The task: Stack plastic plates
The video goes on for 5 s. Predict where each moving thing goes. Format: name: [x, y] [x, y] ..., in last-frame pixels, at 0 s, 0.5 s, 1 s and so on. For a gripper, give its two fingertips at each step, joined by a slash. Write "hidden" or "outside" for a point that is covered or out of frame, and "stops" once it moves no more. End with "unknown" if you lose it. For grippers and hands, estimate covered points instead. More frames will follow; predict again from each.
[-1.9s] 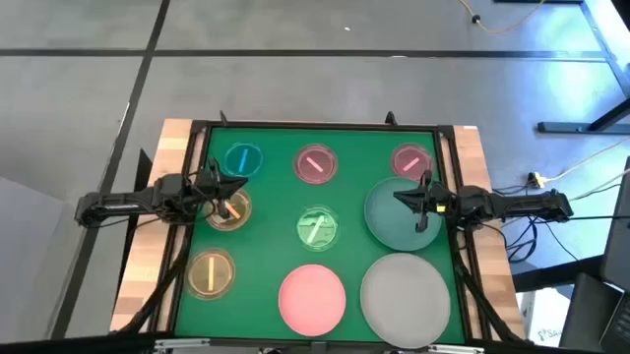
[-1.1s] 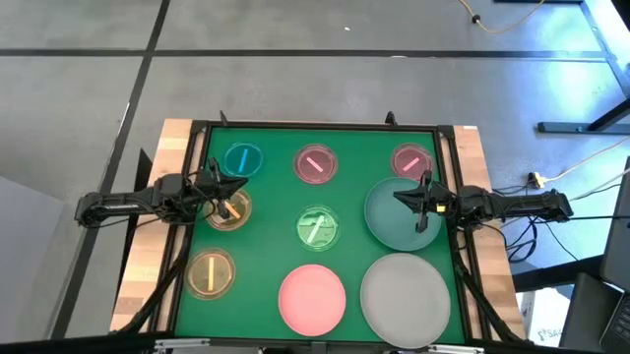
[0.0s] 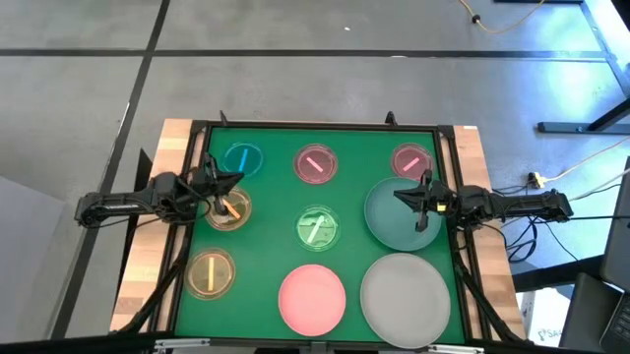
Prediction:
teal plate: [403, 213] [403, 213] [403, 213] [403, 213] [403, 213] [403, 213] [403, 214] [405, 216] [401, 222] [398, 228] [397, 250]
robot's left gripper: [244, 173]/[244, 174] [244, 180]/[244, 181] [269, 188]/[269, 189] [301, 200]/[301, 201] [337, 214]/[336, 222] [365, 224]/[363, 233] [373, 226]/[370, 235] [371, 226]/[368, 232] [369, 229]/[369, 229] [373, 238]/[373, 239] [366, 285]/[365, 286]
robot's right gripper: [395, 193]/[395, 192] [399, 186]/[400, 185] [391, 188]/[391, 187] [379, 193]/[379, 192] [379, 190]/[379, 189] [386, 180]/[386, 179] [384, 182]/[384, 181] [384, 182]/[385, 181] [384, 182]/[384, 181] [386, 182]/[386, 181] [391, 199]/[390, 198]

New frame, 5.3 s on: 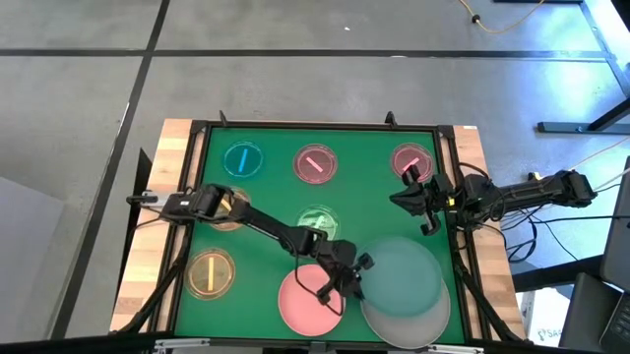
teal plate: [400, 276] [407, 283] [404, 290] [405, 297] stops
opaque pink plate: [312, 300] [312, 300] [312, 300] [312, 300] [312, 300] [312, 300] [312, 300] [311, 302] [308, 305] [338, 289] [369, 277]
robot's left gripper: [364, 301]/[364, 302] [370, 307]/[369, 308] [373, 304]/[368, 308] [356, 268]/[352, 274] [314, 265]/[311, 271] [300, 258]/[300, 265] [304, 261]/[305, 268] [308, 267]/[307, 271] [315, 270]/[315, 270] [344, 251]/[344, 252] [366, 239]/[366, 239]

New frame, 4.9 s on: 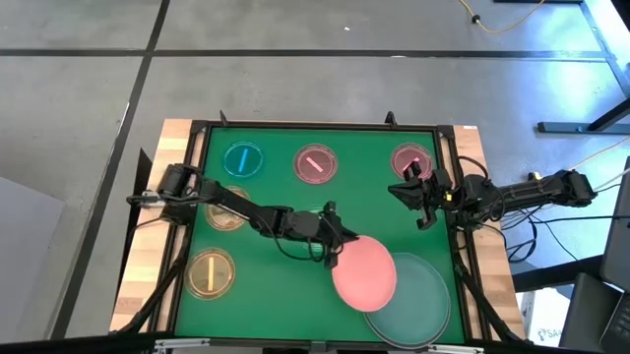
opaque pink plate: [363, 273] [394, 292] [402, 295] [409, 294] [410, 298] [407, 296] stops
robot's left gripper: [360, 237]/[360, 238] [393, 256]/[393, 256] [400, 259]/[399, 261] [391, 262]/[389, 269] [345, 249]/[344, 256] [316, 243]/[315, 250] [316, 250]/[314, 257] [315, 249]/[313, 256] [315, 248]/[313, 254] [314, 246]/[313, 249] [320, 251]/[320, 251]
robot's right gripper: [389, 189]/[389, 188] [390, 189]/[389, 188] [389, 189]/[389, 188] [388, 193]/[388, 191] [386, 192]/[386, 191] [384, 186]/[384, 185] [373, 191]/[373, 190] [354, 204]/[354, 203] [354, 203]/[354, 202] [354, 203]/[354, 202] [361, 203]/[361, 202]

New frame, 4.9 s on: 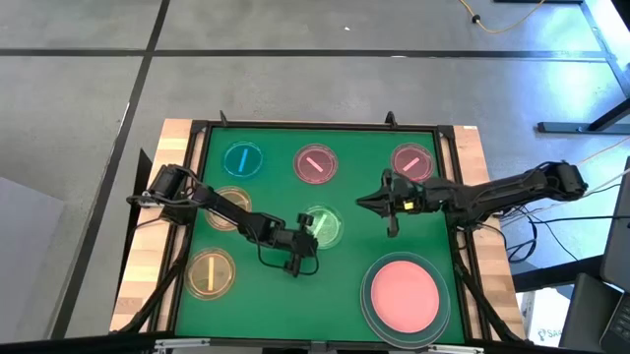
small translucent green plate: [321, 227] [350, 251] [371, 263] [389, 278] [403, 293] [405, 294] [407, 296] [401, 296] stops
robot's left gripper: [316, 248]/[316, 249] [340, 272]/[340, 272] [350, 280]/[350, 281] [371, 294]/[371, 294] [389, 310]/[389, 310] [389, 306]/[389, 306] [391, 301]/[387, 306] [363, 282]/[360, 288] [327, 254]/[325, 261] [297, 249]/[295, 255] [299, 248]/[298, 254]
robot's right gripper: [357, 203]/[357, 201] [377, 213]/[377, 211] [377, 211]/[376, 210] [376, 211]/[376, 210] [376, 211]/[375, 210] [375, 210]/[375, 209] [375, 210]/[374, 209] [374, 212]/[373, 210] [372, 213]/[372, 212] [363, 205]/[363, 204] [372, 174]/[372, 174]

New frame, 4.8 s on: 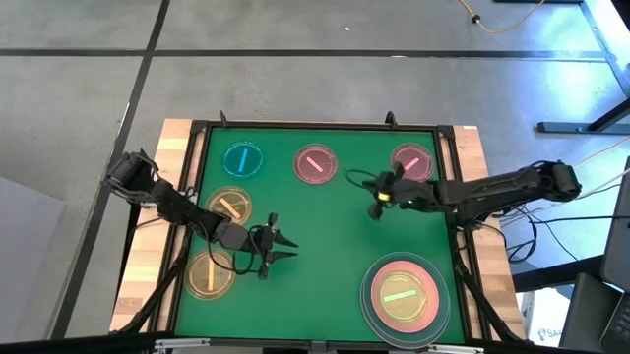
small translucent pink plate: [411, 162] [411, 162] [412, 162] [413, 161] [414, 159] [403, 166] [392, 184] [390, 240] [397, 277] [399, 285] [401, 288]
robot's right gripper: [363, 183]/[364, 182] [373, 175]/[373, 175] [392, 177]/[400, 170] [396, 179]/[404, 171] [403, 171]/[405, 170] [400, 173]/[400, 173] [386, 201]/[386, 201] [395, 256]/[395, 256] [407, 299]/[407, 299] [403, 302]/[404, 296] [367, 259]/[369, 249]

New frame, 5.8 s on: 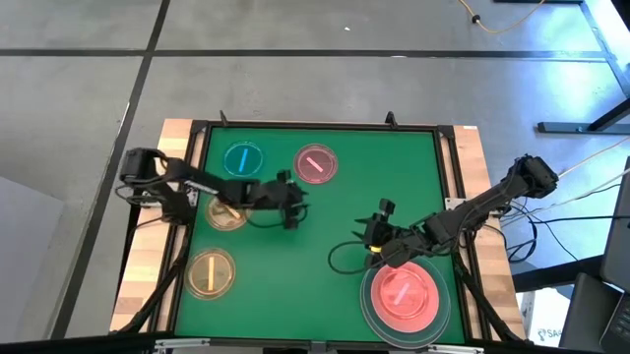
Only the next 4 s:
small translucent pink plate: [315, 163] [315, 163] [317, 171] [323, 195] [334, 226] [335, 227] [336, 226] [382, 271] [399, 287]
robot's left gripper: [308, 195]/[310, 205] [315, 178]/[317, 187] [317, 188]/[317, 188] [324, 213]/[324, 213] [322, 246]/[322, 246] [324, 247]/[323, 247] [322, 241]/[320, 246] [299, 239]/[297, 245] [301, 233]/[299, 240]
robot's right gripper: [352, 231]/[355, 221] [352, 229]/[355, 220] [352, 229]/[355, 220] [352, 231]/[354, 222] [344, 251]/[343, 242] [343, 248]/[343, 246] [342, 248]/[342, 248] [384, 290]/[384, 290] [395, 305]/[396, 302]

